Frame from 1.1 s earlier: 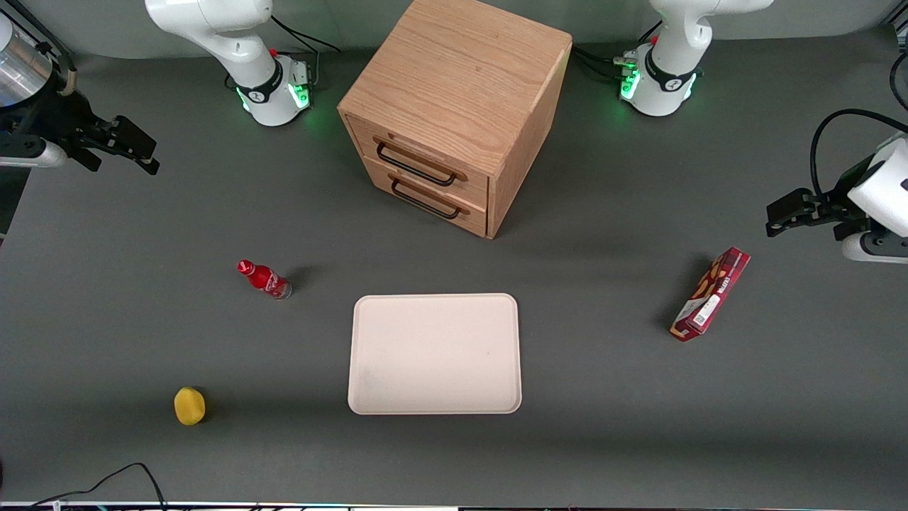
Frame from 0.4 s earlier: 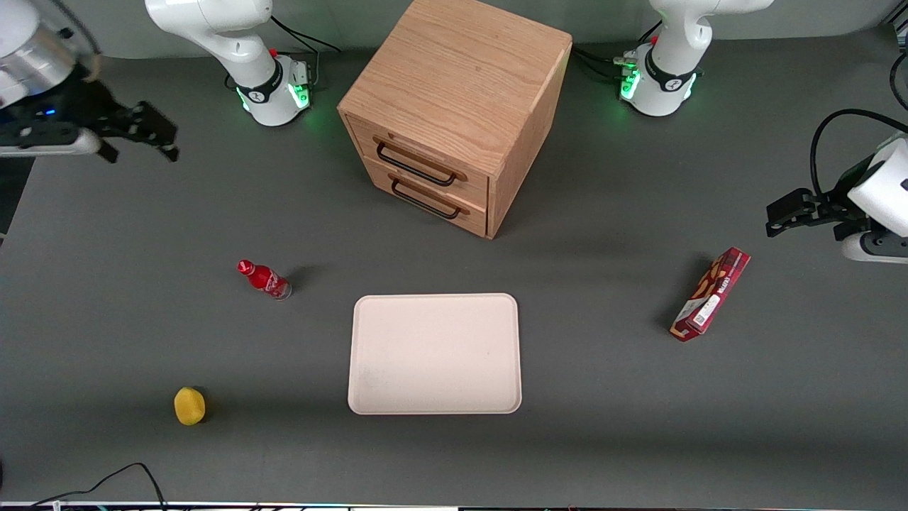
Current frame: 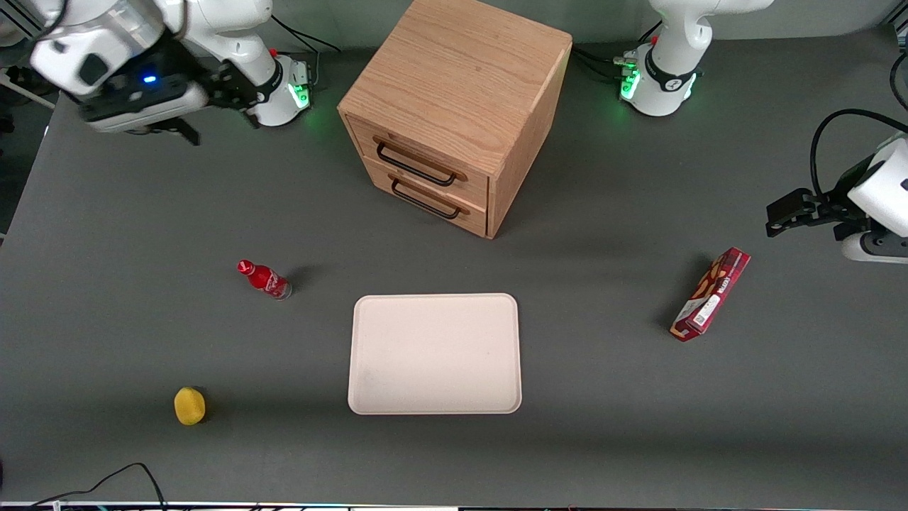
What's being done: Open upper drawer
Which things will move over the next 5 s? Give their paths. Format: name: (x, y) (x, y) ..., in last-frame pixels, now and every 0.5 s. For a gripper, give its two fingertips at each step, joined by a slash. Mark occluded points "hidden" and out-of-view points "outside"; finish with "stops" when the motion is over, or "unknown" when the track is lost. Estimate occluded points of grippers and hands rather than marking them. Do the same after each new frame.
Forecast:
wooden upper drawer with black handle: (445, 114) (445, 114) (445, 114) (445, 114) (445, 114) (445, 115) (442, 119) (427, 144) (413, 167) (398, 194) (387, 212)
gripper: (201, 141)/(256, 126) (302, 151)/(340, 109) (372, 187)/(397, 145) (391, 210)/(412, 170) (401, 205)/(421, 166) (403, 208)/(423, 170) (399, 213)/(418, 175) (374, 241)/(396, 203) (355, 269)/(378, 231) (327, 295)/(352, 257) (306, 315)/(332, 276)

